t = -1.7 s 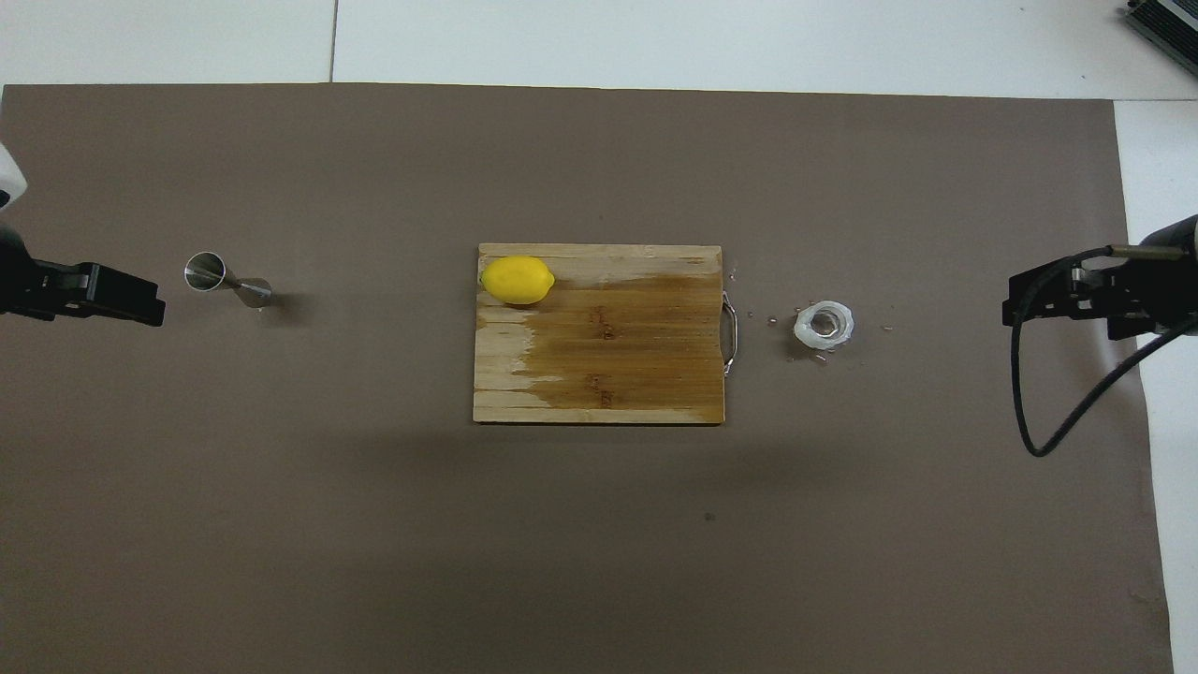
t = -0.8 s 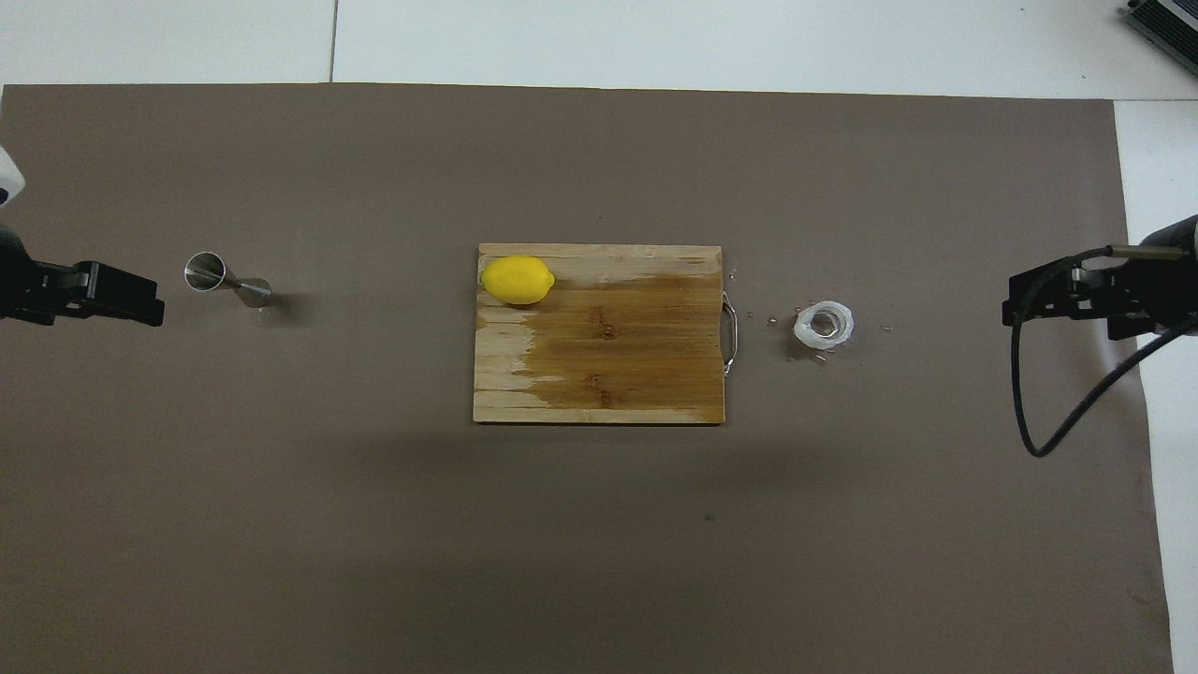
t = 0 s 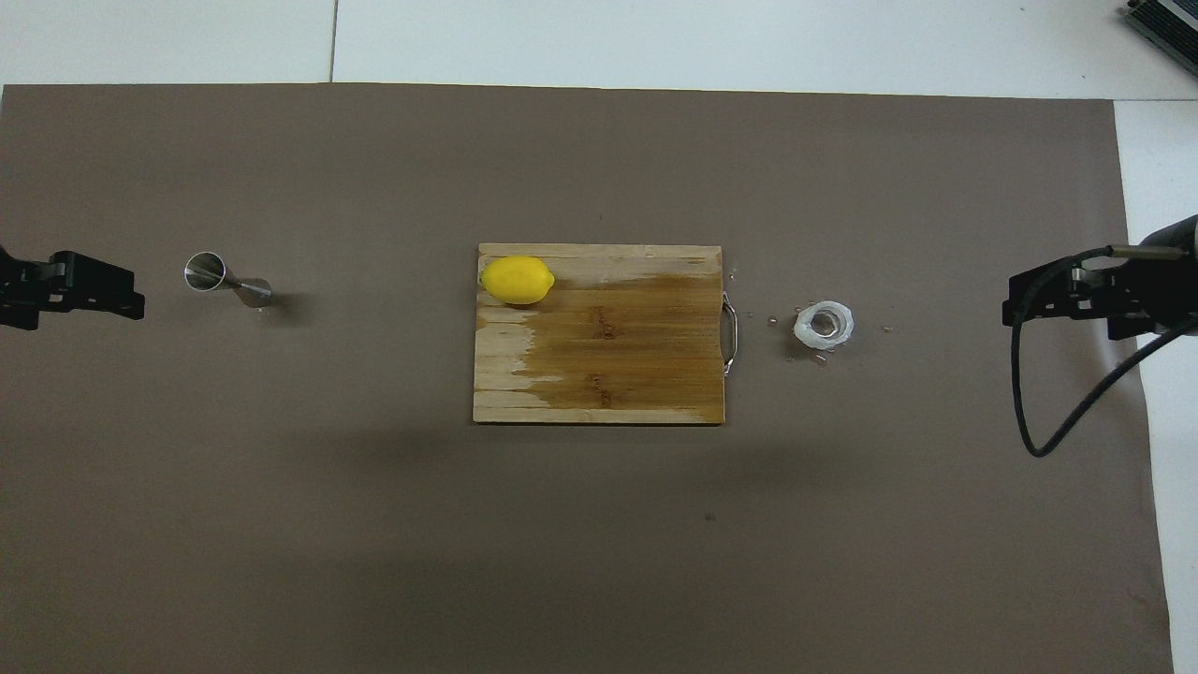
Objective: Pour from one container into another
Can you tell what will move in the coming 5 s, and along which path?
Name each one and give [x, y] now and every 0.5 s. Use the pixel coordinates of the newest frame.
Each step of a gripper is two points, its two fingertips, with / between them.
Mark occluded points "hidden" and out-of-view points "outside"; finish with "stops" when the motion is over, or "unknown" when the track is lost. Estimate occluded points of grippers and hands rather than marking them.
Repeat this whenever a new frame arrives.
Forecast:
robot's left gripper: [131, 306]/[31, 317] [144, 269]/[60, 309] [160, 215]/[102, 279] [181, 187]/[146, 257] [169, 185]/[154, 256] [168, 211]/[168, 278] [192, 241]/[204, 305] [211, 253]/[228, 315] [211, 247]/[235, 308] [225, 257]/[239, 290] [229, 256]/[235, 271]

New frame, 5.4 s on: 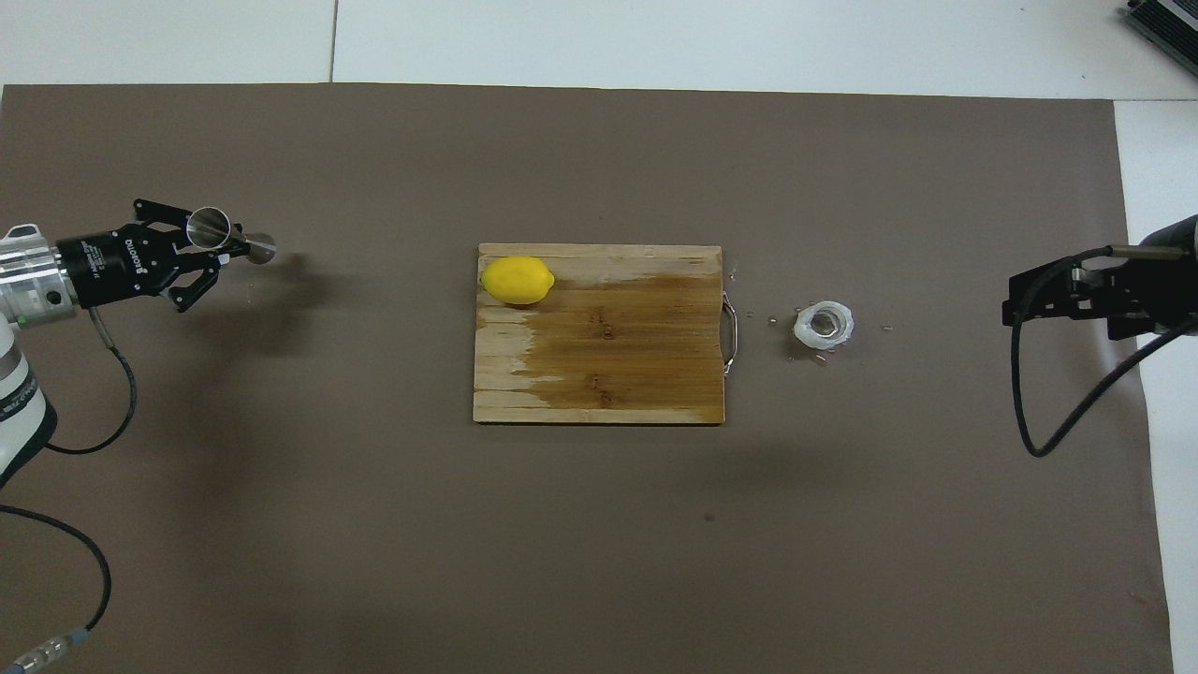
metal jigger: [227, 236] [326, 234] [438, 254] [537, 286] [587, 305] [588, 305] [591, 309] [595, 314] stops
robot's left gripper: [236, 229]/[243, 244] [328, 213]/[333, 231] [452, 250]/[453, 269] [549, 277]/[550, 296] [599, 298]/[601, 316] [592, 299]/[595, 315] [589, 297]/[593, 313] [595, 310]/[600, 326] [595, 304]/[603, 329] [573, 280]/[591, 345] [560, 263]/[567, 335]
robot's right gripper: [1112, 327]/[1011, 314] [1112, 327]/[1011, 314] [1112, 327]/[1011, 314] [1112, 327]/[1011, 314] [1112, 327]/[1011, 314] [1112, 327]/[1011, 314] [1112, 327]/[1011, 314] [1112, 327]/[1011, 314] [1112, 327]/[1011, 314] [1101, 325]/[1001, 316] [1088, 293]/[1005, 328]

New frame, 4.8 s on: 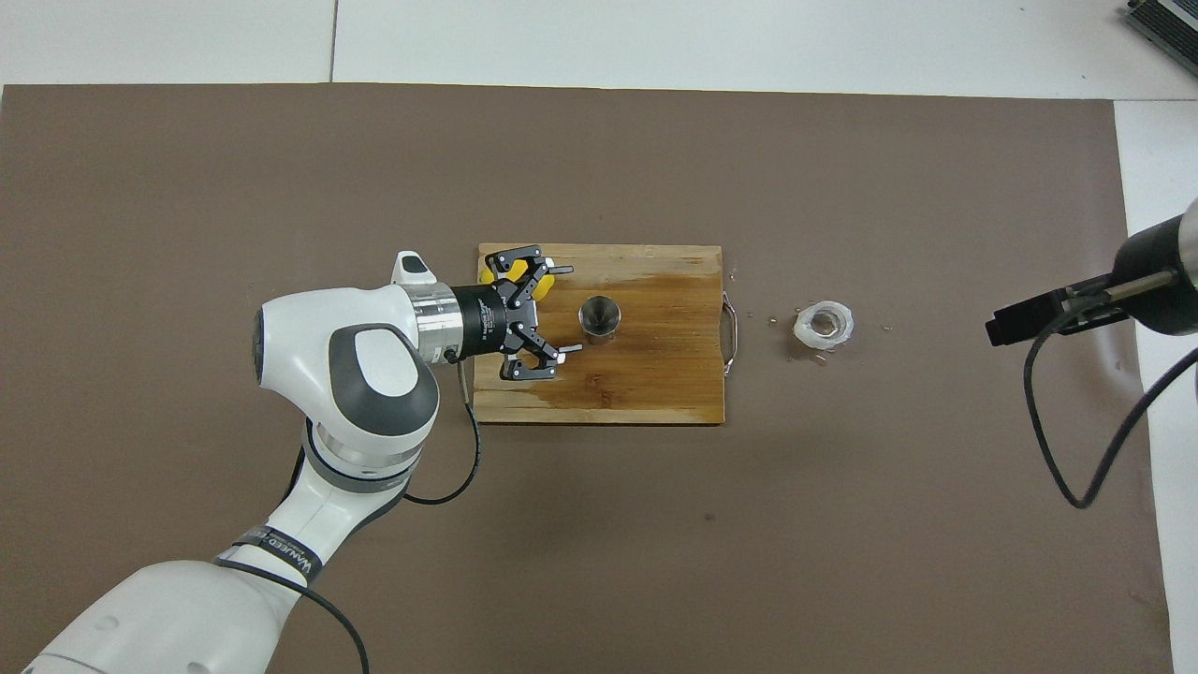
small clear glass: [824, 326] [824, 326] [824, 326] [824, 326] [824, 326] [824, 327] [822, 329] [796, 292] [767, 278] [723, 279] [671, 286]
robot's left gripper: [566, 268]/[576, 339] [532, 248]/[526, 320] [498, 240]/[468, 299] [458, 237]/[412, 281] [389, 267]/[324, 288] [281, 318]/[203, 319] [144, 329]/[55, 320] [108, 319]/[13, 305] [125, 314]/[29, 295] [150, 319]/[55, 302] [151, 318]/[55, 301]
robot's right gripper: [1090, 312]/[998, 331] [1075, 267]/[1024, 331] [954, 265]/[946, 337] [856, 278]/[858, 345] [829, 286]/[834, 351] [816, 300]/[822, 363] [804, 314]/[807, 347] [783, 283]/[783, 317] [751, 266]/[746, 301] [712, 267]/[706, 303] [672, 270]/[668, 309]

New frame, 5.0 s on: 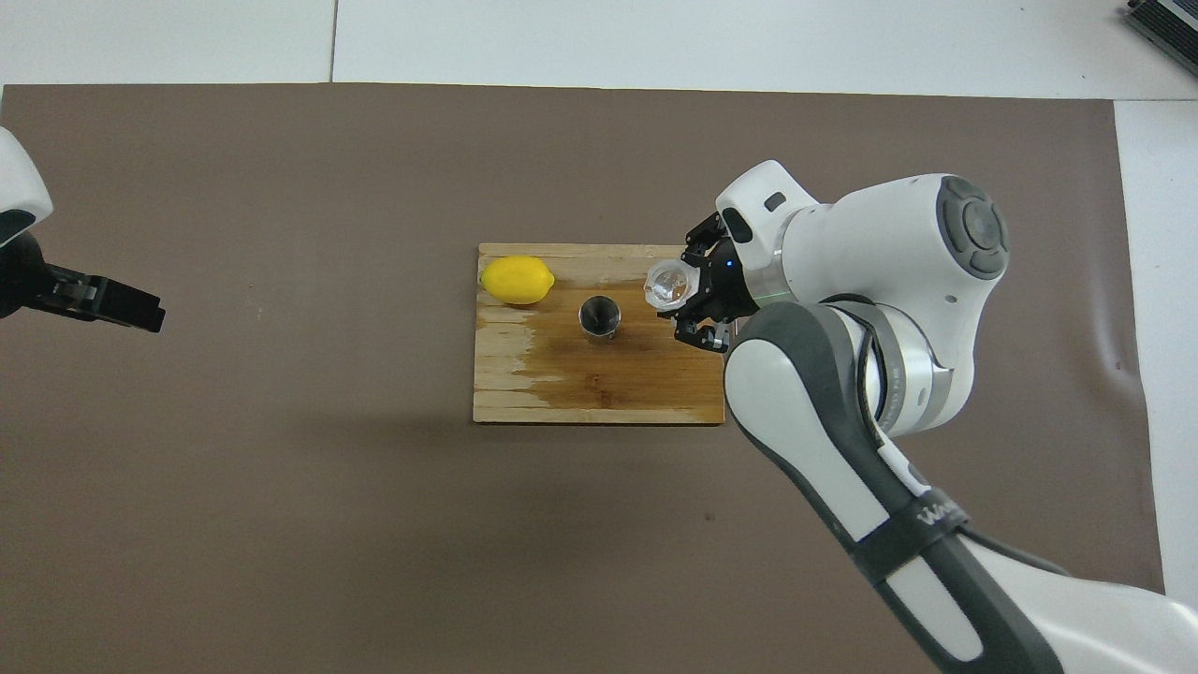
small clear glass: [670, 286] [655, 297] [632, 305] [631, 305] [628, 303] [618, 291] [708, 265] [810, 294] [830, 325] stops
robot's right gripper: [672, 270]/[667, 309] [659, 278]/[660, 317] [644, 272]/[649, 312] [640, 267]/[645, 307] [635, 266]/[639, 305] [617, 269]/[618, 309] [702, 242]/[700, 283] [808, 277]/[804, 313] [814, 307]/[811, 344] [844, 289]/[842, 357] [882, 314]/[861, 373]

